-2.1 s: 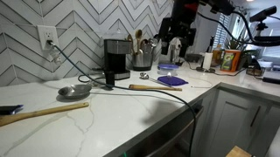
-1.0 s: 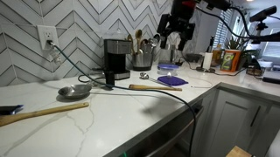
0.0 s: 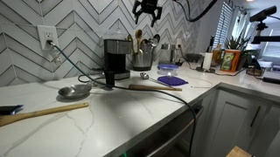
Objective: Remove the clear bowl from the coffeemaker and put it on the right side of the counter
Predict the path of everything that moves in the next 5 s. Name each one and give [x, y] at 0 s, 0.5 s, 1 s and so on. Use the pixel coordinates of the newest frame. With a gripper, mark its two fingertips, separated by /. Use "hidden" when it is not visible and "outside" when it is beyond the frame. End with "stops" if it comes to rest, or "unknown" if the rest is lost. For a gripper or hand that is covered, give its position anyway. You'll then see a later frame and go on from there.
clear plastic bowl: [115, 35] [115, 35] [115, 35] [115, 35] [115, 35] [114, 31] [115, 20] [136, 6] [169, 10] [195, 25] [200, 42]
gripper: [151, 27]/[137, 24] [135, 28]/[120, 24] [129, 32]/[116, 28] [130, 36]/[117, 32] [129, 39]/[123, 38] [127, 37]/[126, 37] [130, 26]/[128, 26] [152, 8]/[151, 7] [188, 11]/[186, 11] [212, 32]/[211, 32] [214, 49]/[213, 49]

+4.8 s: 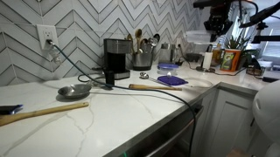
clear plastic bowl: [200, 37] [201, 51] [201, 53] [202, 54] [204, 60] [200, 66] [199, 68] [197, 70] [196, 71] stops
gripper: [214, 43]/[213, 43] [215, 56]/[214, 56] [214, 58]/[213, 58] [214, 60]/[213, 59] [213, 66]/[212, 66] [207, 72]/[206, 72] [202, 76]/[202, 76] [201, 78]/[199, 76] [203, 72]/[196, 69] [198, 64]/[186, 62] [194, 58]/[179, 57]

